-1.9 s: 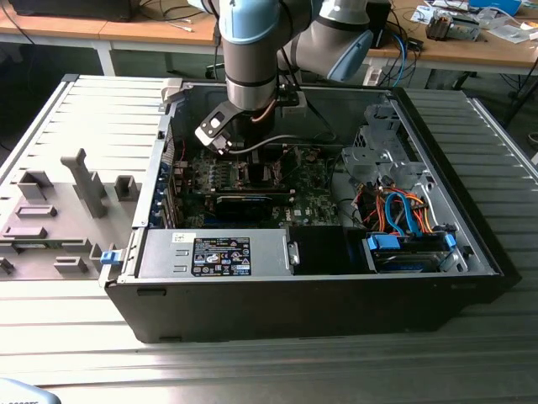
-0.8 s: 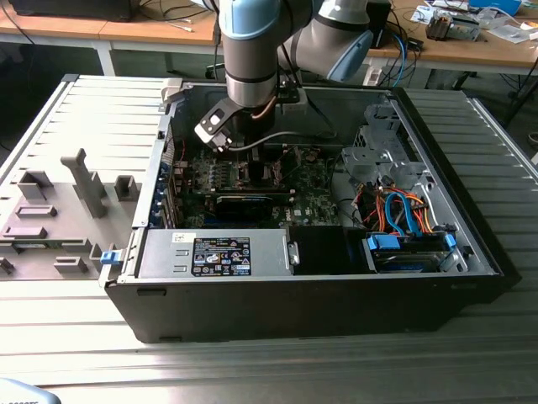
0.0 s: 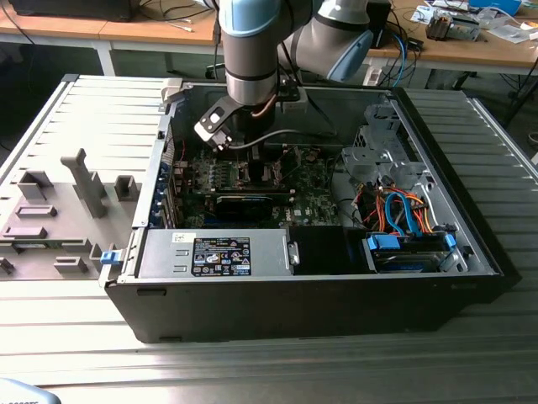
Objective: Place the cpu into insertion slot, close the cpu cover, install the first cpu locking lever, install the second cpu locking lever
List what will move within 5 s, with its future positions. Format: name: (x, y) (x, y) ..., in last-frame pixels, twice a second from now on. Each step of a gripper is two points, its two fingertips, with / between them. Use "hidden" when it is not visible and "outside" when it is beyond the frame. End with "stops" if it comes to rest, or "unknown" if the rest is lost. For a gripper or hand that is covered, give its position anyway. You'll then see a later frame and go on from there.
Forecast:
gripper: (257, 183)/(255, 164) (258, 180)/(256, 165) (257, 171)/(257, 167) (256, 171)/(256, 171) (255, 172)/(255, 172) (257, 168)/(257, 168) (257, 162)/(257, 162) (257, 156)/(257, 156) stops

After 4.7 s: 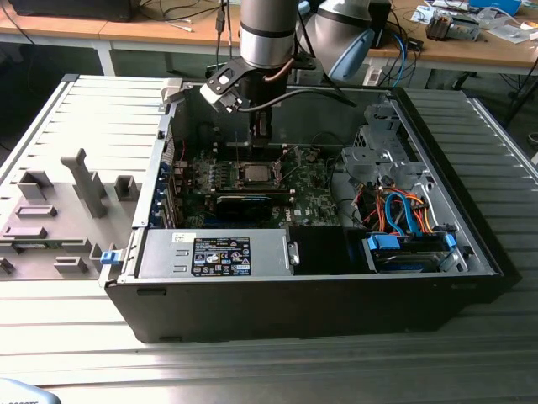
gripper: (257, 156)/(257, 156) (259, 156)/(259, 156) (261, 156)/(261, 156) (263, 156)/(263, 156) (266, 156)/(265, 156) (271, 156)/(271, 156) (275, 156)/(275, 156) stops

